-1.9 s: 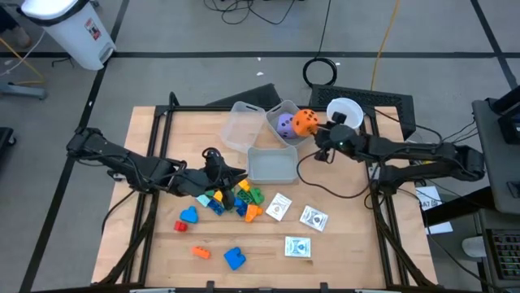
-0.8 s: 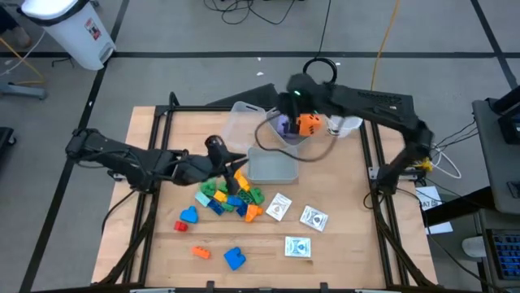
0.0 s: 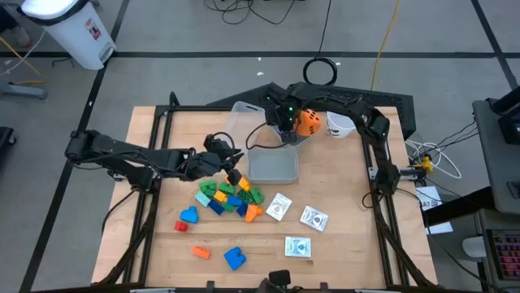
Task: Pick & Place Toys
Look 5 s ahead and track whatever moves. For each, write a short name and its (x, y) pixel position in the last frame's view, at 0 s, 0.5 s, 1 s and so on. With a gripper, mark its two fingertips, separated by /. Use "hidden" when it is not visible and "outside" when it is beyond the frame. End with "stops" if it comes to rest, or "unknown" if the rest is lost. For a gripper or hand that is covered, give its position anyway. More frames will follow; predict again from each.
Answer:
orange die: (307, 123) (308, 123) (305, 127) (302, 131) (300, 136) stops
robot's left gripper: (242, 150)/(244, 152) (242, 150)/(244, 153) (242, 150)/(244, 153) (240, 151)/(242, 154) (240, 149)/(242, 152) (243, 150)/(245, 153) (236, 153)/(238, 156) (232, 158)/(233, 161) (231, 151)/(232, 154) stops
robot's right gripper: (280, 132)/(280, 132) (283, 122)/(283, 122) (275, 112)/(275, 112) (300, 114)/(300, 114) (300, 127)/(300, 127) (302, 115)/(302, 115) (310, 139)/(310, 139) (313, 153)/(313, 153) (313, 190)/(311, 184) (311, 241)/(306, 216) (314, 230)/(315, 212)

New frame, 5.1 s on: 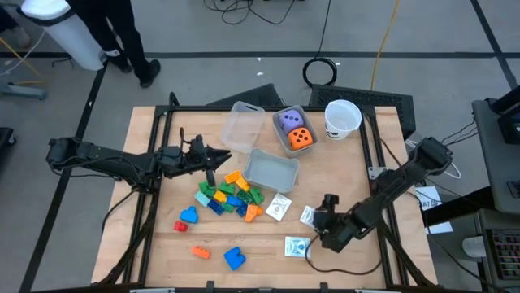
navy and white card box: (314, 218) (311, 215) (312, 215) (312, 214) (310, 212) (313, 213) (312, 213) (312, 210) (308, 192) (305, 174) (298, 161)
robot's left gripper: (231, 151)/(232, 154) (231, 151)/(232, 154) (231, 151)/(232, 154) (231, 151)/(232, 154) (231, 151)/(232, 154) (231, 151)/(232, 154) (231, 151)/(232, 155) (231, 152)/(232, 154) (231, 152)/(232, 154) (230, 147)/(231, 150) (223, 130)/(225, 132)
robot's right gripper: (315, 229)/(316, 211) (314, 223)/(317, 208) (316, 227)/(315, 209) (315, 226)/(315, 208) (314, 222)/(314, 204) (310, 227)/(308, 208) (307, 220)/(307, 201) (315, 222)/(317, 204) (318, 223)/(317, 209) (308, 186)/(313, 170) (299, 169)/(304, 154)

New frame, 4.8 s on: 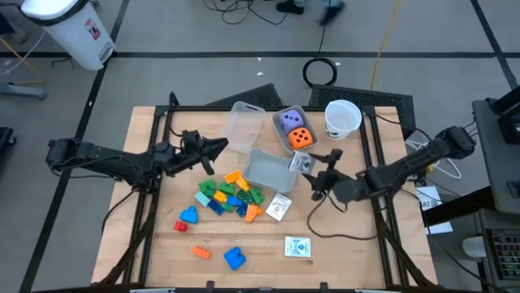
navy and white card box: (302, 163) (292, 160) (286, 160) (289, 156) (288, 156) (287, 155) (286, 157) (284, 159) (277, 151) (260, 129) (246, 114)
robot's left gripper: (227, 138)/(228, 141) (233, 131)/(233, 133) (261, 144)/(265, 153) (279, 152)/(284, 163) (276, 150)/(282, 161) (276, 148)/(282, 159) (275, 147)/(280, 159) (275, 153)/(280, 164) (277, 158)/(278, 161) (264, 134)/(266, 137) (239, 110)/(241, 113)
robot's right gripper: (302, 170)/(308, 156) (293, 165)/(297, 152) (288, 165)/(292, 151) (288, 163)/(292, 149) (288, 163)/(292, 149) (287, 163)/(292, 149) (286, 166)/(290, 152) (284, 167)/(289, 152) (283, 168)/(288, 153) (283, 169)/(288, 152) (296, 152)/(305, 136)

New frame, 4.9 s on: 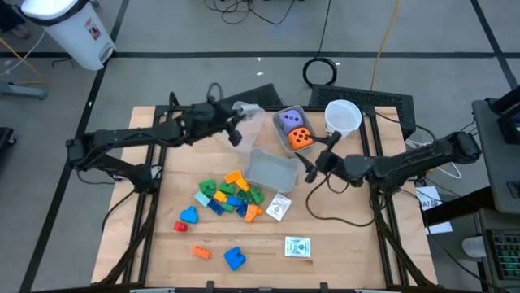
navy and white card box: (246, 112) (247, 119) (248, 125) stops
light blue card box: (297, 247) (297, 247) (297, 247) (297, 247) (297, 247) (297, 247) (299, 242) (302, 236) (304, 230) stops
robot's left gripper: (243, 112)/(245, 114) (240, 113)/(241, 116) (242, 115)/(245, 124) (240, 119)/(246, 128) (235, 137)/(238, 146) (236, 145)/(238, 153) stops
robot's right gripper: (295, 152)/(305, 136) (299, 144)/(308, 130) (297, 147)/(304, 133) (297, 148)/(304, 133) (297, 203)/(293, 186) (297, 259)/(289, 233) (304, 259)/(300, 236) (305, 250)/(300, 227) (314, 236)/(309, 214) (310, 236)/(304, 215) (309, 235)/(303, 220)

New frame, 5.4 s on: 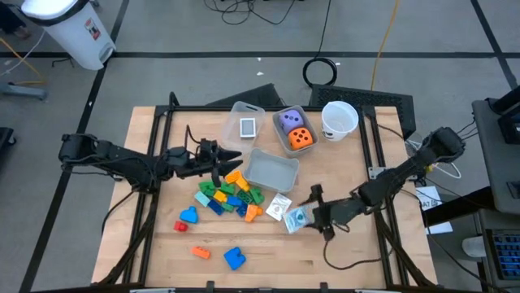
light blue card box: (298, 218) (292, 184) (292, 178) (292, 177) (291, 177) (289, 176) (273, 158) (248, 129) (241, 126) (238, 131) (235, 134)
robot's left gripper: (242, 154)/(243, 162) (269, 174)/(269, 184) (279, 169)/(283, 182) (281, 172)/(283, 179) (283, 173)/(286, 181) (286, 175)/(287, 178) (268, 153)/(270, 157) (240, 119)/(242, 122) (240, 119)/(241, 122) (240, 119)/(244, 130) (245, 125)/(248, 136)
robot's right gripper: (302, 223)/(298, 206) (295, 183)/(300, 168) (294, 182)/(299, 168) (294, 182)/(299, 168) (293, 181)/(299, 167) (292, 184)/(298, 169) (296, 186)/(304, 168) (302, 181)/(311, 163) stops

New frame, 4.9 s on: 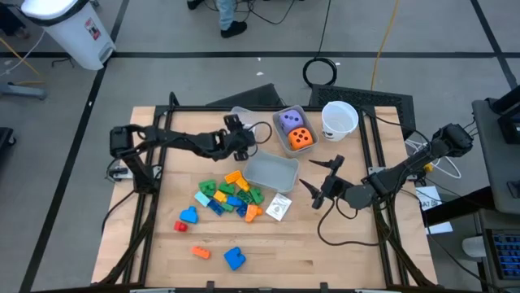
white card box: (279, 207) (279, 207) (279, 207) (279, 207) (279, 207) (279, 207) (282, 209) (289, 213) (295, 215) (293, 209) (293, 206)
robot's left gripper: (244, 125)/(247, 136) (240, 120)/(248, 131) (224, 146)/(228, 156) (220, 150)/(224, 158) stops
robot's right gripper: (300, 178)/(308, 161) (300, 184)/(307, 166) (296, 199)/(300, 180) (275, 197)/(275, 194) (276, 190)/(276, 190) (275, 182)/(275, 182) (281, 205)/(281, 205) (293, 223)/(293, 223) (295, 237)/(295, 237) (288, 222)/(288, 222) (285, 206)/(285, 206)

